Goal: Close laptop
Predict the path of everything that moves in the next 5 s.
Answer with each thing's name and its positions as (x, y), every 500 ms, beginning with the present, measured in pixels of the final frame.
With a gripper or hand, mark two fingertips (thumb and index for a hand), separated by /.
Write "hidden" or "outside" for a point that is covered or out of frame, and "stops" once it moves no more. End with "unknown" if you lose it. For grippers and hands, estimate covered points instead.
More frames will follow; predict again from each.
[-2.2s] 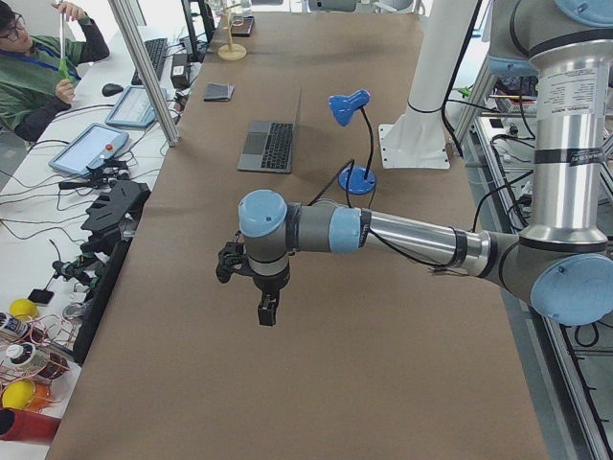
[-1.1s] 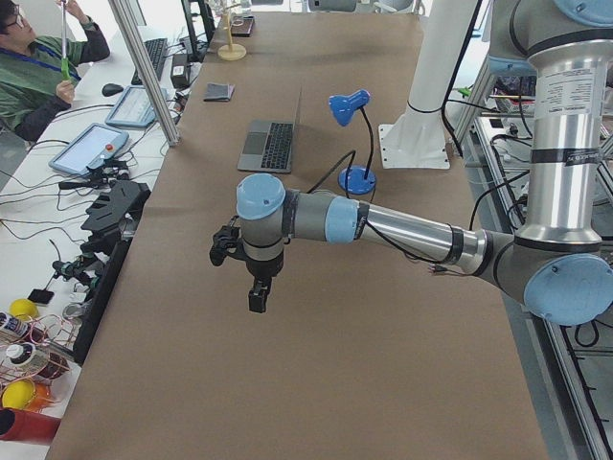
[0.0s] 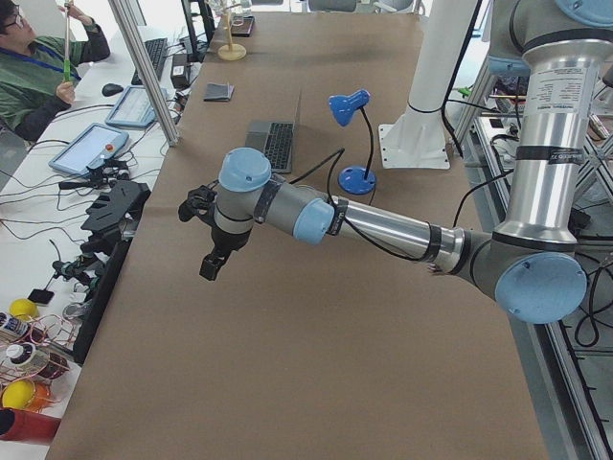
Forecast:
robot's left gripper: (211, 274)/(233, 248) (215, 244)/(239, 220) (239, 213)/(260, 191) (271, 186)/(286, 165) (298, 170)/(300, 166) (311, 152)/(311, 152) (312, 143)/(312, 143) (312, 134)/(312, 134) (304, 130)/(304, 130) (293, 131)/(293, 131) (285, 130)/(285, 130)
robot's right gripper: (304, 1)/outside (304, 9)/(299, 2) (305, 30)/(302, 26) (314, 50)/(312, 50) (330, 68)/(329, 68) (333, 84)/(333, 84) (326, 92)/(326, 92) (321, 92)/(321, 92) (315, 89)/(315, 89) (311, 89)/(311, 89) (302, 90)/(302, 90)

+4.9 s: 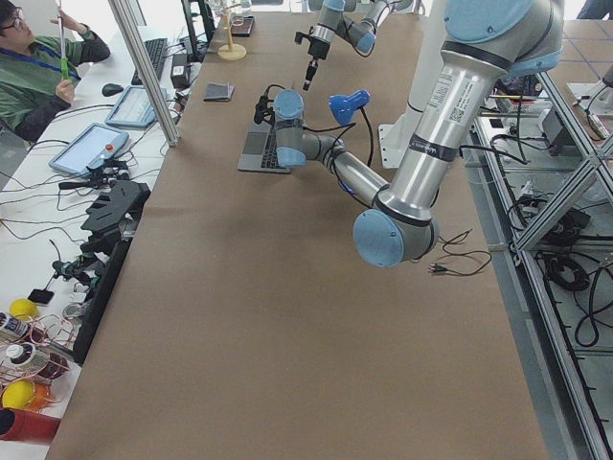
robot's left gripper: (287, 130)/(287, 130) (281, 131)/(281, 131) (273, 135)/(273, 135) (262, 142)/(262, 142) (252, 151)/(252, 151) (252, 158)/(252, 158) (255, 149)/(255, 149) (259, 141)/(259, 140) (254, 162)/(259, 146) (239, 199)/(254, 179) (235, 252)/(252, 227)
robot's right gripper: (306, 90)/(306, 90) (289, 90)/(289, 90) (277, 93)/(277, 93) (272, 99)/(272, 99) (270, 105)/(270, 105) (271, 113)/(271, 113) (269, 109)/(269, 109) (269, 92)/(270, 91) (278, 69)/(281, 64) (293, 38)/(294, 29) (313, 13)/(312, 4)

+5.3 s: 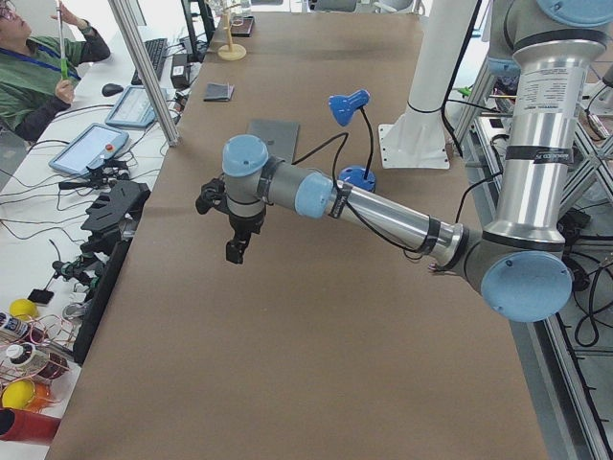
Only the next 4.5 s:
hand on the right: (57, 15)/(58, 3) (56, 14)/(58, 2) (56, 13)/(58, 1) (55, 12)/(58, 1) (54, 11)/(58, 0) (53, 11)/(58, 0) (54, 11)/(57, 0) (55, 11)/(56, 1) (54, 12)/(51, 4) (53, 14)/(45, 8)
robot's left gripper: (260, 288)/(273, 258) (287, 319)/(297, 286) (294, 324)/(304, 291) stops
robot's right gripper: (323, 10)/(322, 1) (331, 10)/(330, 1) stops

